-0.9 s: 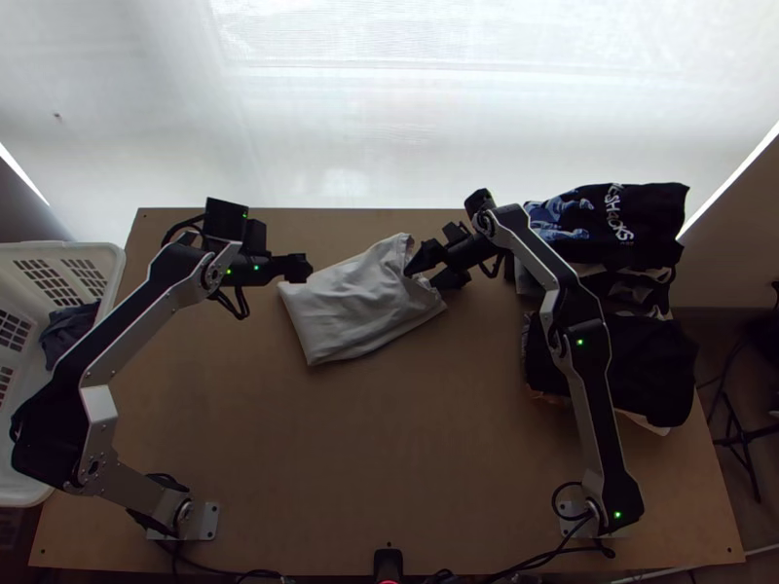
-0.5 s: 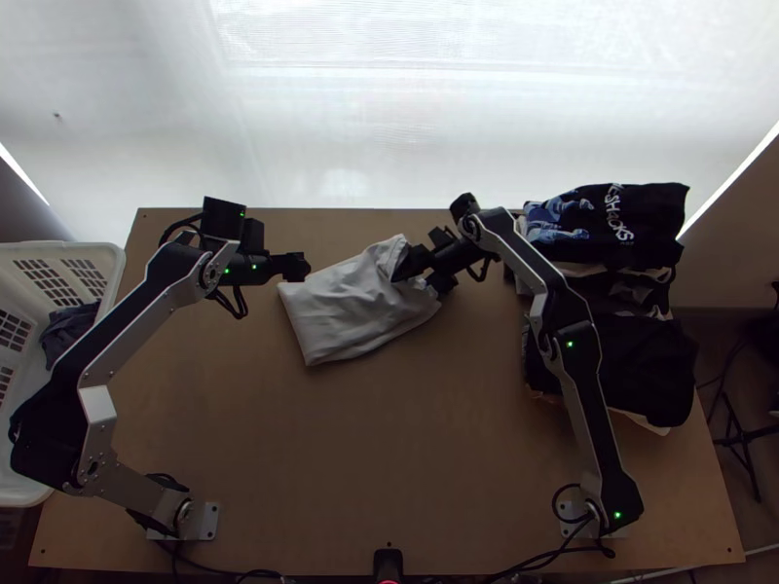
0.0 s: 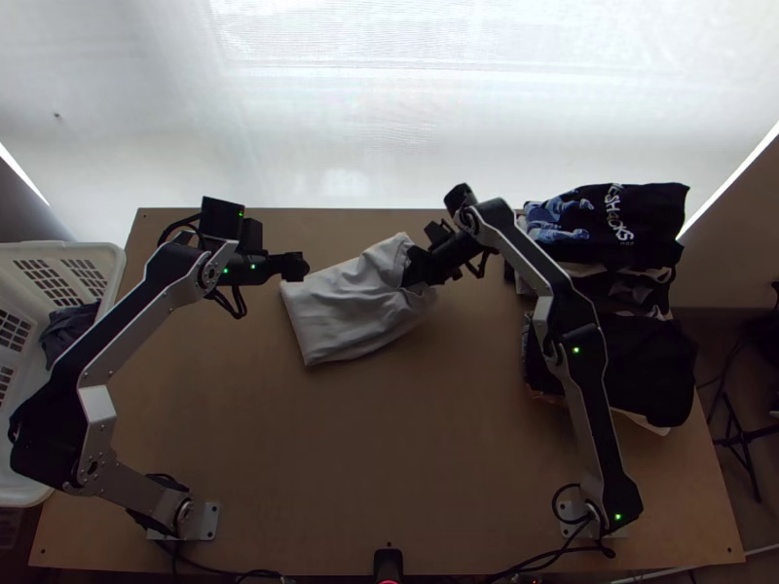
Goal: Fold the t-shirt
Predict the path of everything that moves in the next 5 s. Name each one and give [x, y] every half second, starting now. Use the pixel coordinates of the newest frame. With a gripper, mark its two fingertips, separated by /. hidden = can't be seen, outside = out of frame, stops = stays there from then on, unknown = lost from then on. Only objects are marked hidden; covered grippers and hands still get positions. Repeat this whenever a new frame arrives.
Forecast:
light grey folded t-shirt: [359, 302] [416, 289] [496, 284] [575, 299] [590, 313] [585, 314] [586, 320] [596, 328] [606, 336] [612, 341] [612, 342]
robot's left gripper: [274, 273]/[310, 272] [274, 271]/[310, 270] [287, 271]/[323, 270] [296, 272]/[332, 272] [297, 268]/[333, 269] [294, 265]/[330, 266] [290, 264]/[327, 263] stops
robot's right gripper: [398, 285]/[402, 287] [418, 269]/[423, 269] [506, 265]/[511, 265] [596, 291]/[600, 292] [616, 305]/[619, 307] [598, 295]/[601, 296] [619, 308]/[621, 311] [648, 335]/[650, 338] [660, 344]/[663, 348] [667, 335]/[685, 351] [669, 303]/[704, 316]

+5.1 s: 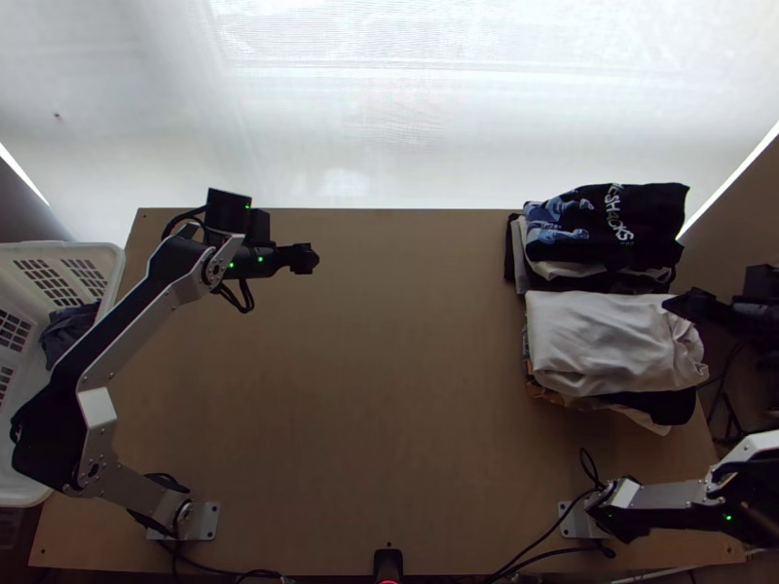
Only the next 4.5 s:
light grey folded t-shirt: [612, 342] [616, 343] [617, 344] [615, 350] stops
robot's left gripper: [283, 264]/[319, 262] [262, 265]/[297, 260] [258, 261]/[292, 256] [260, 272]/[294, 268] [259, 270]/[293, 267] [252, 265]/[289, 265] [153, 290]/[198, 286] [121, 356]/[170, 350] [132, 367]/[181, 361] [135, 373]/[182, 367]
robot's right gripper: [658, 302]/[693, 314] [663, 323]/[708, 336] [690, 301]/[745, 312] [614, 281]/[663, 287] [601, 320]/[648, 328] [585, 274]/[643, 269] [607, 309]/[673, 298] [586, 338]/[641, 331] [568, 351]/[617, 350] [563, 358]/[612, 358]

